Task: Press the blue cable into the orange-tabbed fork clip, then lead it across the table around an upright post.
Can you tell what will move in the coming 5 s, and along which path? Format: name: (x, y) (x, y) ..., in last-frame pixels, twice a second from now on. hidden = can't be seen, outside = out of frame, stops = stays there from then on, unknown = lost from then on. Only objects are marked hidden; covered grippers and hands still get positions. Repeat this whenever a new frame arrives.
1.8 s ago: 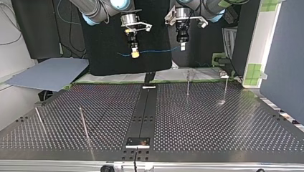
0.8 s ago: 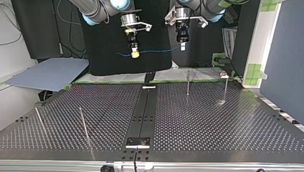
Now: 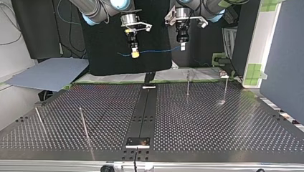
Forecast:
blue cable: (164, 51) (164, 51) (164, 51) (164, 51) (164, 51) (163, 49) (162, 46) (161, 44) (163, 45) (164, 47) (169, 60)
robot's left gripper: (183, 50) (183, 50) (183, 50) (183, 50) (183, 50) (183, 50) (183, 48) (180, 42) (181, 41) (186, 38) (189, 44)
robot's right gripper: (136, 55) (136, 55) (136, 55) (136, 55) (136, 55) (136, 55) (136, 55) (132, 50) (134, 51) (136, 62) (141, 66)

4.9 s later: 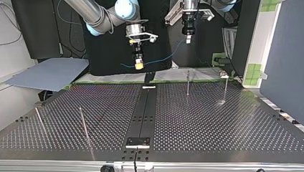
blue cable: (168, 57) (170, 64) (171, 67) (170, 65) (169, 66) (169, 68) (169, 69) stops
robot's left gripper: (188, 43) (189, 55) (193, 59) (190, 59) (190, 63) (192, 69) (199, 71) stops

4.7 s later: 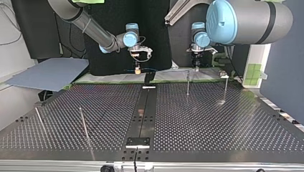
blue cable: (167, 70) (168, 70) (168, 72) (168, 72) (167, 71) (167, 75) (168, 77) stops
robot's left gripper: (197, 71) (198, 70) (198, 75) (197, 77) (197, 79) (196, 79) (197, 80) (196, 80) (196, 78) (193, 69) (194, 67)
robot's right gripper: (138, 71) (139, 71) (139, 72) (139, 72) (138, 72) (136, 73) (133, 75) stops

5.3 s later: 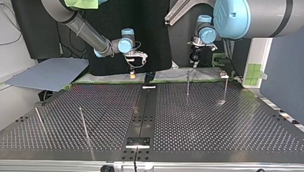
robot's left gripper: (194, 65) (194, 68) (193, 69) (192, 68) (191, 68) (191, 68) (192, 68) (190, 69) (187, 72) (183, 74) (183, 78)

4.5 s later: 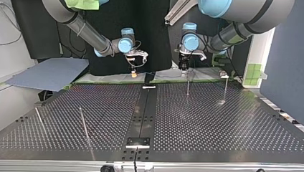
robot's left gripper: (183, 74) (183, 78) (181, 81) (179, 80) (179, 80) (179, 84) (181, 83) (180, 82) (179, 82) stops

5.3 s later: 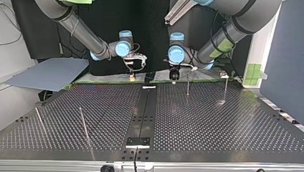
blue cable: (160, 80) (156, 86) (152, 92) (148, 99) (147, 107) (145, 115) (138, 124) (129, 127) (118, 128) (107, 131) (99, 134)
robot's left gripper: (174, 84) (170, 89) (167, 92) (167, 98) (166, 106) (166, 113) (162, 121) (158, 127) (153, 135) (137, 132) (128, 143)
robot's right gripper: (133, 78) (131, 86) (127, 94) (123, 102) (120, 107) (116, 113) (108, 121) (95, 125) (80, 128) (70, 129) (62, 128)

